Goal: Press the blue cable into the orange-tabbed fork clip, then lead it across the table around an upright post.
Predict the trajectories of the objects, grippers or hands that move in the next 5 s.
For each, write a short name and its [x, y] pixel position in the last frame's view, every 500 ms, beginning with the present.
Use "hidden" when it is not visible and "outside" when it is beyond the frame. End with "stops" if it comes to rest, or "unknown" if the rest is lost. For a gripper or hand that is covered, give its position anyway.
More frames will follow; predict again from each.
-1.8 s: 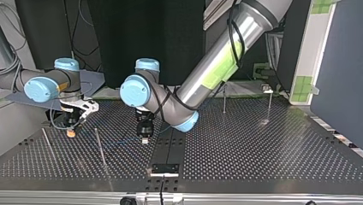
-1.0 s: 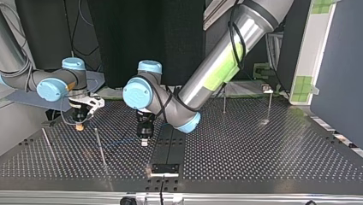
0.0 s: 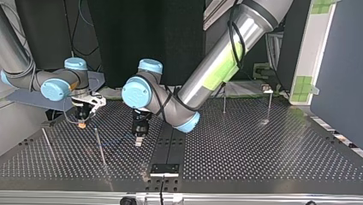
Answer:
robot's left gripper: [139, 141] [134, 136] [128, 135] [127, 136] [139, 131] [148, 133] [149, 135] [149, 138] stops
robot's right gripper: [85, 122] [85, 122] [86, 122] [86, 122] [84, 121] [84, 118] [82, 110] [76, 108] [78, 99] [80, 94] [81, 94]

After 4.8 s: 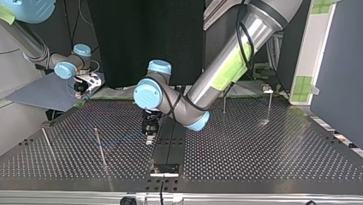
blue cable: [159, 121] [159, 121] [158, 118] [154, 111] [152, 109] stops
robot's left gripper: [149, 139] [148, 139] [142, 135] [130, 123] [124, 121] [123, 125] [119, 118] [120, 115] [130, 115] stops

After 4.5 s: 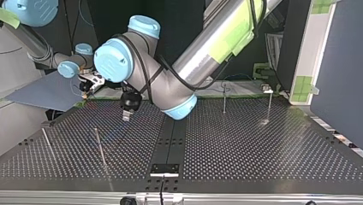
robot's left gripper: [129, 114] [128, 114] [128, 114] [126, 112] [129, 110] [135, 112] [139, 109] [146, 101] [154, 94] [161, 85] [173, 72]

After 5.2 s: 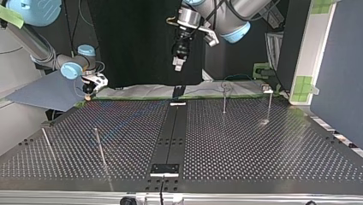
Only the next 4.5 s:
robot's left gripper: [177, 67] [186, 57] [197, 52] [204, 52] [201, 54] stops

